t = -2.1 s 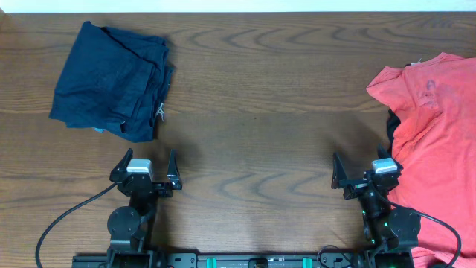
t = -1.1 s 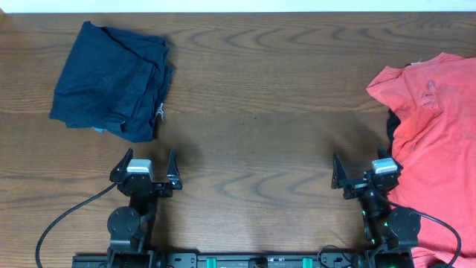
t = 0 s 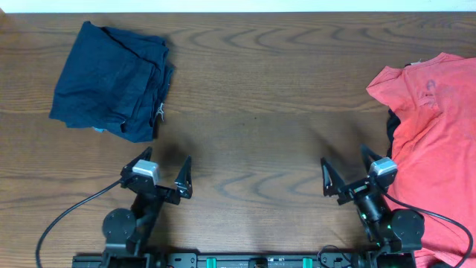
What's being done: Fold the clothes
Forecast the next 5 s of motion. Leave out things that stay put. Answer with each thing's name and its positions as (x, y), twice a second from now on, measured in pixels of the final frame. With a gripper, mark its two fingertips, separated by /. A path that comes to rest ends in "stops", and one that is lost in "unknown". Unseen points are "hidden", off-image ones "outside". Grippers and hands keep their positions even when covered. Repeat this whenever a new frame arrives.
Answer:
red t-shirt: (437, 153) (437, 153) (437, 153) (437, 153) (440, 153) (444, 154) (448, 155) (376, 133) (304, 112) (290, 107) (290, 107)
robot's left gripper: (153, 148)/(190, 157) (154, 146)/(190, 147) (160, 145)/(195, 141) (161, 143)/(195, 138) (161, 139)/(195, 135) (161, 139)/(195, 135) (161, 139)/(195, 135) (157, 130)/(193, 125) (107, 109)/(151, 101) (123, 114)/(165, 110) (167, 115)/(205, 119)
robot's right gripper: (322, 160)/(356, 147) (317, 156)/(348, 149) (313, 140)/(343, 139) (380, 72)/(407, 84) (410, 102)/(420, 110) (419, 107)/(419, 107) (457, 94)/(457, 94) (440, 49)/(440, 49) (230, 83)/(251, 74) (301, 82)/(331, 85) (407, 103)/(419, 112)

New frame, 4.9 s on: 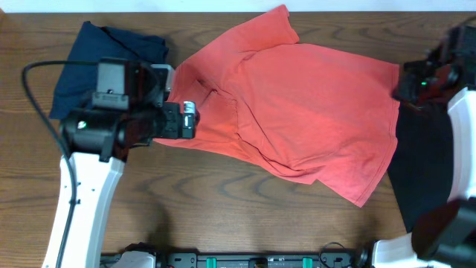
robot's left gripper: (162, 114)/(201, 117) (169, 115)/(207, 120) (169, 114)/(207, 119) (170, 113)/(207, 118) (170, 113)/(207, 118) (170, 113)/(207, 118) (168, 119)/(205, 123) (166, 122)/(203, 125) (166, 122)/(203, 125) (171, 127)/(206, 130) (171, 136)/(201, 138)
robot's right gripper: (398, 95)/(412, 104) (393, 128)/(407, 141) (397, 129)/(413, 144) (403, 135)/(409, 141) (453, 121)/(453, 121) (462, 116)/(471, 133) (377, 103)/(398, 115) (379, 136)/(403, 149) (396, 133)/(397, 134) (408, 113)/(426, 126) (382, 107)/(400, 119)

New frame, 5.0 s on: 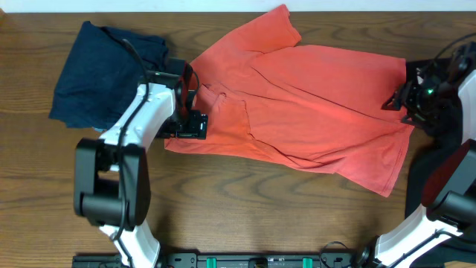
red t-shirt: (296, 105) (292, 108) (270, 122) (269, 122) (269, 123) (269, 123) (269, 123) (269, 123) (270, 123) (278, 115) (282, 110)
robot's left gripper: (171, 136)/(201, 138) (175, 157)/(176, 156) (154, 169)/(155, 169) (147, 162)/(155, 160) (147, 161)/(158, 159) (155, 152)/(167, 149) (175, 116)/(195, 116) (185, 121)/(201, 122) (187, 126)/(198, 127) (180, 126)/(202, 127) (178, 120)/(205, 122)
robot's right gripper: (382, 107)/(400, 119) (378, 108)/(398, 119) (379, 102)/(401, 113) (366, 113)/(381, 120) (385, 103)/(385, 103) (384, 76)/(402, 88) (367, 91)/(387, 102) (363, 129)/(387, 142) (373, 105)/(375, 106) (371, 86)/(372, 88) (366, 80)/(376, 88)

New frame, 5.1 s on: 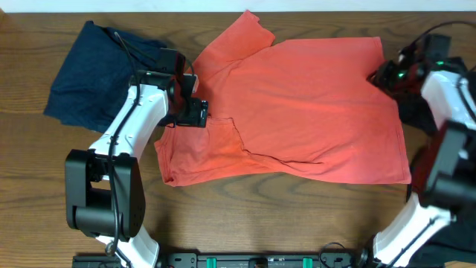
red t-shirt: (283, 109) (283, 109) (283, 109) (283, 109) (283, 109) (283, 109) (283, 109) (280, 108) (273, 98) stops
robot's left gripper: (179, 118)/(206, 120) (183, 112)/(199, 115) (183, 114)/(192, 115) (192, 125)/(192, 125) (183, 108)/(184, 108) (182, 111)/(182, 111) (180, 110)/(181, 110) (175, 116)/(175, 116) (169, 114)/(169, 114) (169, 106)/(170, 106) (169, 99)/(170, 99)
robot's right gripper: (371, 75)/(382, 83) (375, 83)/(390, 91) (369, 96)/(384, 104) (371, 99)/(386, 106) (394, 120)/(410, 133) (389, 167)/(401, 179) (395, 174)/(405, 186) (410, 166)/(410, 166) (415, 129)/(415, 129) (408, 134)/(408, 134) (416, 126)/(416, 126)

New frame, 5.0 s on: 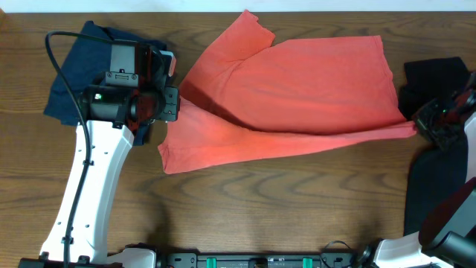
red t-shirt: (272, 97) (274, 95) (274, 94) (275, 92) (275, 92) (275, 92) (274, 92) (269, 97) (267, 105) (270, 121) (270, 121)
robot's left gripper: (169, 99)/(170, 99) (174, 89)/(175, 90) (177, 73)/(178, 73) (177, 68)/(183, 70) (163, 108)/(188, 111) (168, 144)/(192, 144) (169, 155)/(178, 155) (168, 163)/(169, 163) (155, 162)/(156, 162) (149, 171)/(158, 169) (150, 126)/(167, 122)
robot's right gripper: (416, 126)/(416, 126) (401, 119)/(401, 119) (400, 108)/(400, 108) (395, 86)/(406, 102) (390, 117)/(407, 136) (383, 130)/(397, 145) (382, 128)/(397, 144) (385, 127)/(398, 139) (387, 170)/(387, 170) (395, 155)/(411, 172) (377, 124)/(392, 136)

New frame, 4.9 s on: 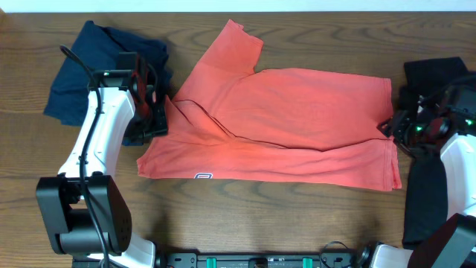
robot's left gripper: (149, 135)/(165, 132) (157, 106)/(175, 103) (165, 101)/(178, 100) (167, 105)/(178, 104) (179, 106)/(181, 106) (204, 125)/(205, 125) (206, 142)/(207, 142) (217, 150)/(221, 151) (206, 148)/(215, 148) (206, 132)/(210, 132) (226, 123)/(234, 124)

